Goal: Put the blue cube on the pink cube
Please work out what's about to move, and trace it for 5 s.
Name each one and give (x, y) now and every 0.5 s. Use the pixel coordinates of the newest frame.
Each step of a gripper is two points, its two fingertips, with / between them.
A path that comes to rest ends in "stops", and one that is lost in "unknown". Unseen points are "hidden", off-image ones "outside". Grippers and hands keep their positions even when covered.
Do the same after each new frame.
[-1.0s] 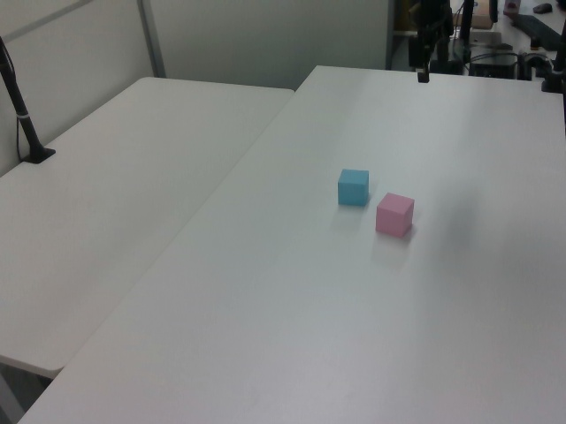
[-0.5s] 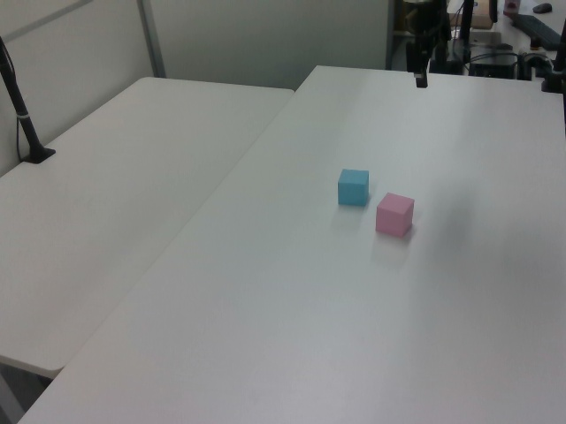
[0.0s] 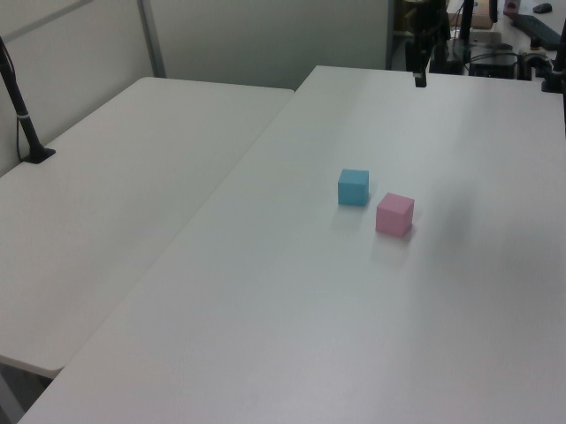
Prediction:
blue cube: (353, 187) (353, 187) (353, 187) (353, 187) (354, 187) (355, 187) (358, 187) (361, 187) (373, 158) (397, 183) (396, 188)
gripper: (441, 66)/(423, 86) (423, 83)/(406, 103) (369, 136)/(358, 157) (349, 172)/(341, 191) (352, 160)/(345, 182) (354, 170)/(350, 193) (357, 176)/(354, 197) (363, 186)/(360, 200) (369, 153)/(362, 165) (400, 186)/(394, 200) (399, 187)/(393, 200)

